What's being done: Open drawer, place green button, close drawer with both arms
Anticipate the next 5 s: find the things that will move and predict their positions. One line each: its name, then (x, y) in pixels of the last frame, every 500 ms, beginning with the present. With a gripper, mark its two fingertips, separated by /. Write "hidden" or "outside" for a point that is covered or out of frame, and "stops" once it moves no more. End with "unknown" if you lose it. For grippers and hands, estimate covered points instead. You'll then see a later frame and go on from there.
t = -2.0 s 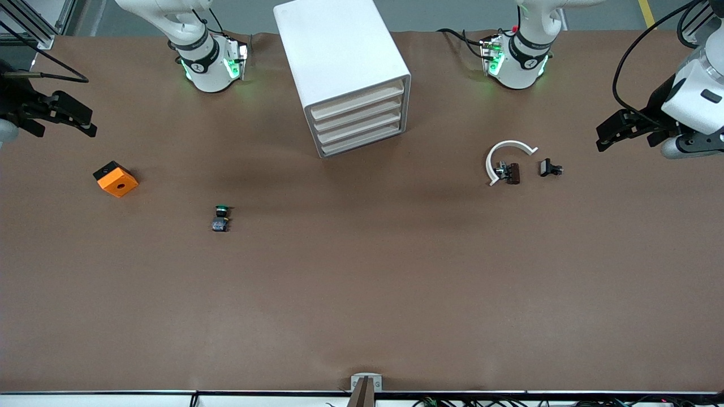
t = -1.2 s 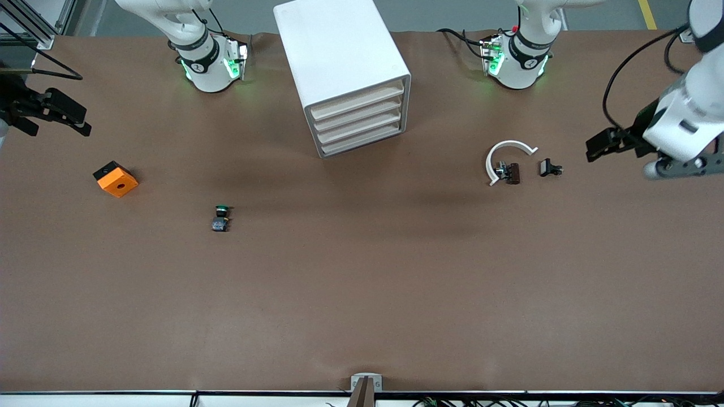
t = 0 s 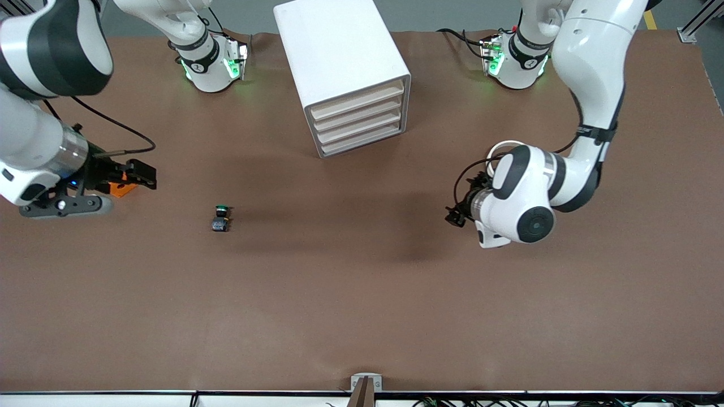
green push button: (222, 218) (222, 218) (222, 218) (222, 218) (222, 218) (222, 218) (221, 219) (220, 219) (214, 220) (200, 216) (244, 195)
white drawer: (347, 98) (347, 98) (347, 98) (347, 98) (347, 98) (347, 98) (347, 98) (347, 98) (348, 100) (357, 120) (368, 143)
robot's left gripper: (449, 208)/(468, 182) (415, 190)/(422, 161) (398, 168)/(403, 141) (385, 169)/(390, 142) (373, 164)/(377, 138) (366, 158)/(367, 132) (359, 143)/(359, 124) (363, 129)/(363, 118) (362, 125)/(361, 122) (374, 154)/(373, 150) (386, 177)/(386, 172)
robot's right gripper: (110, 189)/(152, 185) (139, 209)/(178, 204) (169, 228)/(202, 225) (184, 224)/(215, 223) (198, 219)/(227, 220) (200, 222)/(229, 223) (202, 225)/(230, 226) (206, 227)/(223, 227) (203, 230)/(216, 230) (187, 226)/(202, 227) (233, 200)/(248, 205)

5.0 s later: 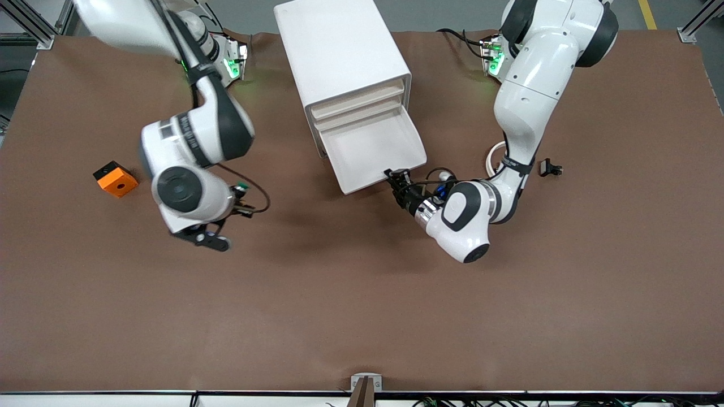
green push button: (238, 198) (315, 168) (354, 164) (371, 161) stops
robot's left gripper: (385, 175)/(385, 171) (396, 205)/(396, 182) (439, 232)/(440, 201) (456, 239)/(464, 205) (466, 241)/(479, 209) (461, 250)/(487, 228) (467, 233)/(498, 221) (429, 221)/(463, 216) (429, 222)/(463, 218) (424, 218)/(458, 214) (411, 207)/(443, 205)
robot's right gripper: (227, 203)/(241, 208) (299, 166)/(311, 176) (342, 164)/(350, 175) (357, 159)/(366, 169) (361, 159)/(370, 170) (349, 142)/(369, 166) (290, 120)/(320, 143) (153, 120)/(192, 128) (82, 136)/(122, 139) (59, 134)/(102, 137) (45, 132)/(90, 136)

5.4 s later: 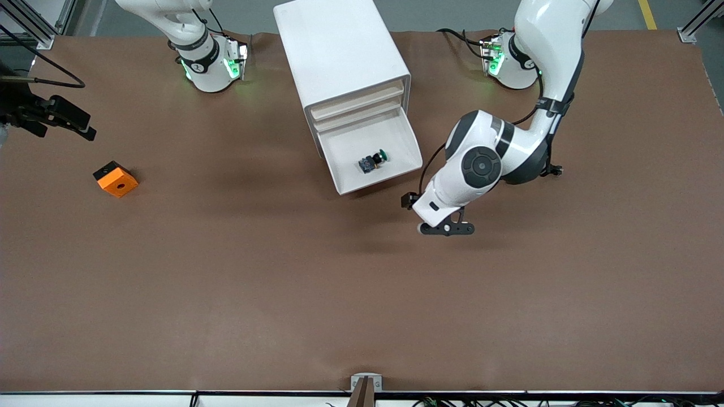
green push button: (372, 161) (370, 155) (367, 150) (359, 128) hidden hidden hidden hidden hidden hidden hidden
white drawer: (366, 142) (364, 137) (361, 131) (352, 109) (349, 101) stops
robot's left gripper: (408, 206)/(440, 207) (393, 201)/(423, 202) (369, 178)/(397, 178) (353, 153)/(380, 152) (347, 140)/(374, 141) (350, 153)/(378, 152) (424, 220)/(455, 211) (516, 230)/(555, 224) (550, 203)/(593, 195) (588, 164)/(637, 157) (605, 141)/(652, 136)

